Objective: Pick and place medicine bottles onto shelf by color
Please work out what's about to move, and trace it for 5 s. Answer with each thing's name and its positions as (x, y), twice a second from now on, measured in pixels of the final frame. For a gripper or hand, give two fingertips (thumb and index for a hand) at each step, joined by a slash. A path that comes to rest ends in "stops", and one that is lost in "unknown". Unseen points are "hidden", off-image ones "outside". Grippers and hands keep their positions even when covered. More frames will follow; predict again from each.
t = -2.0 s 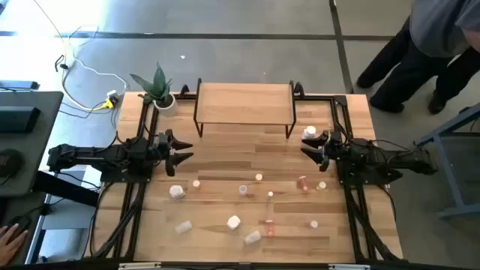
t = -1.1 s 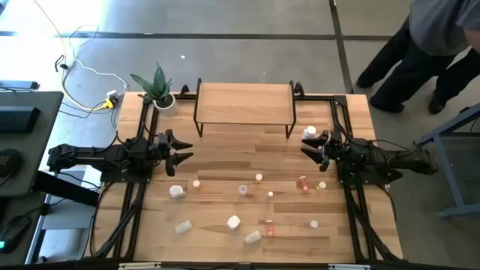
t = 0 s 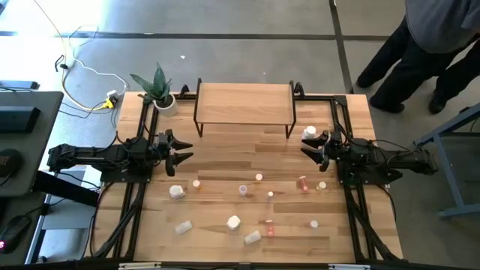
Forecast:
small orange bottle with white cap: (197, 185) (197, 185) (197, 185) (197, 185) (197, 185) (197, 185) (197, 185) (197, 185) hidden hidden (210, 172)
bystander's left hand: outside outside outside (367, 29)/(361, 29) (376, 41)/(370, 45) (356, 43)/(350, 49) (323, 31)/(315, 33) (319, 56)/(311, 62) (316, 55)/(308, 60) (307, 58)/(299, 63) (284, 57)/(277, 62)
bystander's right hand: outside outside outside outside (413, 32)/(414, 38) (373, 51)/(367, 59) (384, 146)/(387, 153) (394, 146)/(398, 152) (387, 142)/(388, 150) (379, 110)/(376, 118) outside
robot's left gripper: (193, 147)/(194, 154) (193, 145)/(194, 153) (193, 147)/(193, 154) (188, 148)/(188, 156) (192, 159)/(192, 167) (194, 170)/(194, 179) (194, 175)/(193, 188) (198, 177)/(197, 190) (198, 180)/(198, 189) (198, 183)/(198, 188) (208, 178)/(208, 184)

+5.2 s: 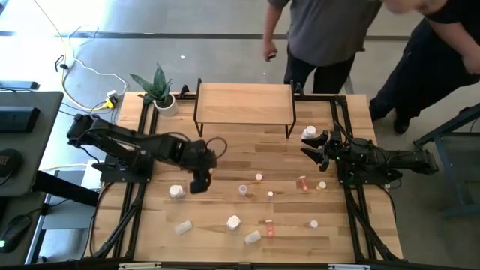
small orange bottle with white cap: (210, 172) (214, 127) (208, 92) (203, 68) hidden hidden hidden hidden hidden hidden hidden
bystander's left hand: (275, 56)/(268, 61) (276, 59)/(269, 65) (286, 61)/(280, 66) (310, 68)/(303, 70) outside outside outside outside outside outside outside
bystander's right hand: outside (385, 19)/(387, 28) (381, 36)/(382, 43) (385, 52)/(388, 59) outside outside outside outside outside outside outside
robot's left gripper: (211, 167)/(211, 173) (214, 122)/(216, 127) (198, 70)/(201, 75) (199, 61)/(202, 66) (208, 77)/(211, 82) (213, 87)/(215, 91) (215, 89)/(217, 93) (214, 89)/(218, 94) (211, 85)/(216, 93) (210, 82)/(215, 90) (213, 82)/(217, 90)
robot's right gripper: (300, 148)/(301, 141) (300, 148)/(301, 141) (300, 148)/(301, 141) (300, 148)/(301, 141) (300, 148)/(301, 141) (300, 148)/(301, 141) (300, 148)/(301, 141) (301, 148)/(301, 142) (303, 142)/(303, 136) (304, 139)/(304, 134) (311, 130)/(311, 124)

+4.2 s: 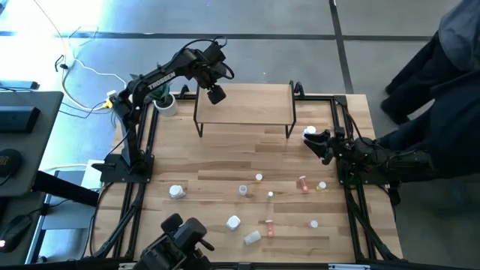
bystander's left hand: outside outside outside (440, 59)/(433, 61) (426, 47)/(419, 49) (428, 46)/(423, 47) (430, 45)/(425, 46) outside outside outside outside
robot's left gripper: (212, 86)/(217, 94) (209, 79)/(214, 88) (221, 90)/(224, 98) (236, 114)/(238, 123) (241, 131)/(242, 140) (232, 136)/(233, 145) (226, 131)/(227, 141) stops
robot's right gripper: (304, 140)/(304, 135) (306, 136)/(306, 131) (316, 125)/(318, 118) (320, 121)/(324, 115) (323, 114)/(331, 109) (331, 101)/(341, 95) (347, 82)/(361, 75) (344, 94)/(359, 87) (323, 121)/(335, 114) (314, 131)/(321, 121) (313, 134)/(316, 122)

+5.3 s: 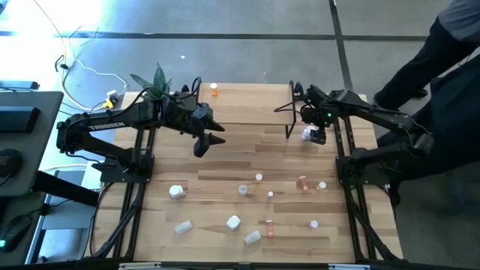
white medicine bottle: (308, 133) (308, 133) (308, 133) (311, 133) hidden hidden (299, 81) (295, 84) (289, 88) (284, 91) (284, 92)
bystander's left hand: outside outside outside outside outside outside (451, 43)/(444, 43) (436, 39)/(429, 40) (416, 35)/(410, 35) (406, 29)/(400, 30) (431, 16)/(424, 16)
robot's right gripper: (311, 136)/(314, 124) (309, 137)/(312, 126) (309, 136)/(312, 129) (314, 137)/(315, 131) (319, 133)/(323, 128) (319, 111)/(324, 106) (306, 84)/(311, 79) (290, 86)/(295, 81) (286, 93)/(290, 88) stops

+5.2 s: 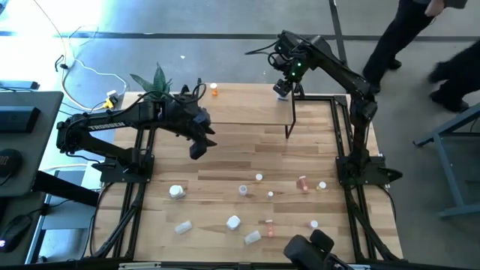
white square medicine bottle: (177, 192) (177, 192) (177, 192) (177, 192) (177, 192) (177, 192) (177, 192) (177, 192) (177, 192) (180, 188) (186, 179)
bystander's left hand: (433, 13)/(426, 15) (425, 23)/(419, 25) (413, 41)/(406, 42) outside outside outside outside outside outside outside (476, 29)/(472, 27)
robot's left gripper: (214, 134)/(216, 144) (195, 149)/(197, 159) (186, 166)/(188, 178) (171, 174)/(176, 184) (169, 180)/(173, 191) (173, 183)/(177, 193) (173, 183)/(177, 193) (173, 183)/(178, 193) (174, 184)/(178, 193) (176, 186)/(180, 193) (182, 176)/(186, 183)
robot's right gripper: (281, 90)/(288, 83) (280, 77)/(287, 69) (284, 81)/(291, 73) stops

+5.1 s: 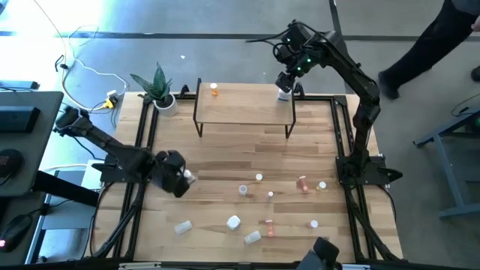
white square medicine bottle: (187, 177) (190, 142) (192, 107) (205, 97) (208, 102) stops
bystander's left hand: (476, 29)/(472, 27) (464, 36)/(458, 36) (452, 44)/(445, 44) (438, 64)/(432, 64) (414, 85)/(408, 86) (411, 85)/(405, 86) (413, 80)/(407, 81) (400, 70)/(394, 70) (364, 51)/(358, 51) (366, 49)/(359, 50) (309, 67)/(302, 67)
robot's left gripper: (183, 171)/(187, 178) (191, 142)/(195, 149) (188, 102)/(192, 110) (202, 89)/(206, 98) (206, 99)/(208, 107) (205, 96)/(207, 104) (204, 95)/(207, 106) (206, 89)/(209, 100) (202, 99)/(205, 110) (195, 112)/(199, 122) (195, 125)/(199, 135)
robot's right gripper: (279, 82)/(286, 74) (275, 86)/(282, 77) (273, 87)/(280, 79) (268, 94)/(276, 86) (267, 95)/(275, 87) (267, 95)/(275, 88) (263, 105)/(271, 97) (259, 118)/(266, 108) (262, 133)/(267, 122) (262, 148)/(266, 136) (268, 162)/(270, 150)

